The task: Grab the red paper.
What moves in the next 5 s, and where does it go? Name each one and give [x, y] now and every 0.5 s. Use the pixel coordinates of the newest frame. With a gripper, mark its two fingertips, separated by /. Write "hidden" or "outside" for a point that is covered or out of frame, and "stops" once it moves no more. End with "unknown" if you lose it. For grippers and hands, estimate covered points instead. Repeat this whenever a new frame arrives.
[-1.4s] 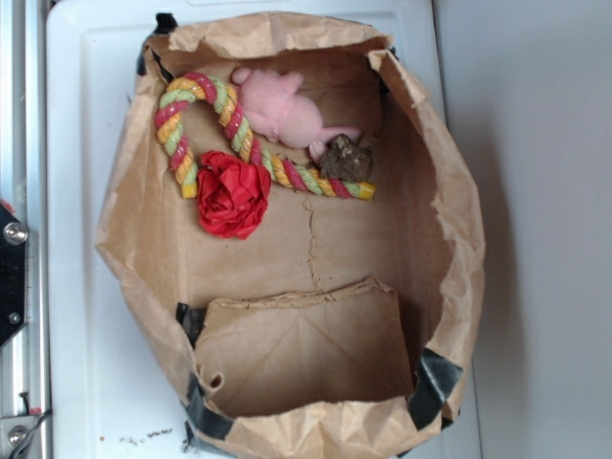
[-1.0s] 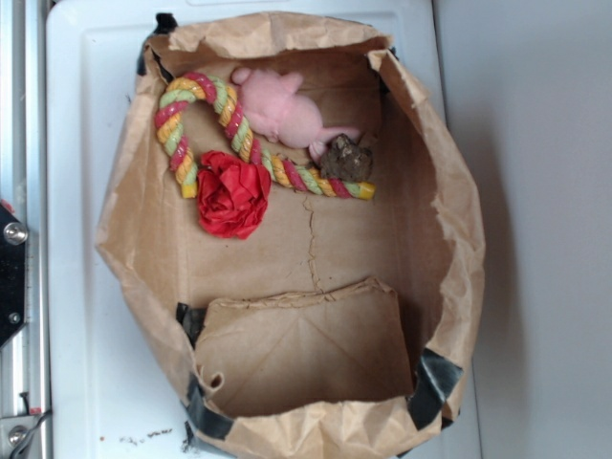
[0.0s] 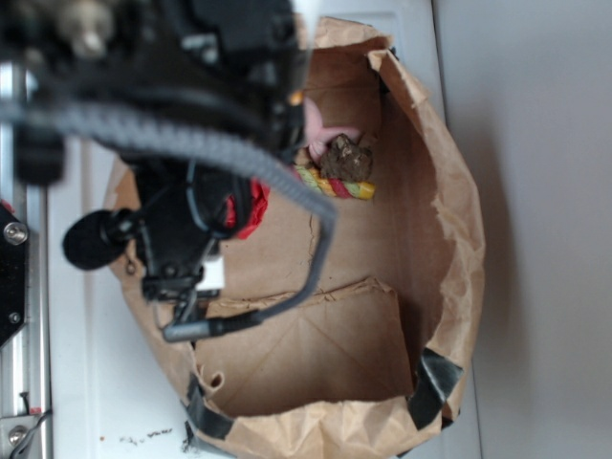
black robot gripper: [196, 263]/[228, 91] [174, 259]/[202, 97] [167, 254]/[193, 100] [184, 250]/[210, 100] [201, 246]/[227, 100] [235, 227]/[259, 100] [256, 224]/[279, 109] [266, 224]/[285, 113] [257, 229]/[274, 123] [246, 233]/[261, 137] [244, 226]/[255, 152]

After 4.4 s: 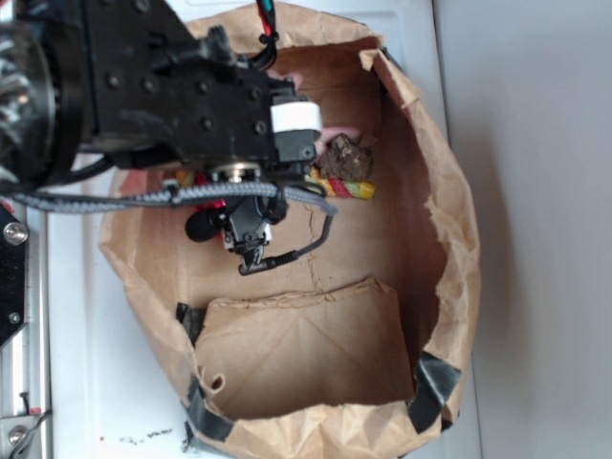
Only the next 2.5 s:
black robot gripper: [247, 234]/[262, 134] [244, 228]/[256, 149] [242, 221]/[250, 164] [240, 216]/[246, 172] [232, 215]/[239, 168] [225, 214]/[232, 164]

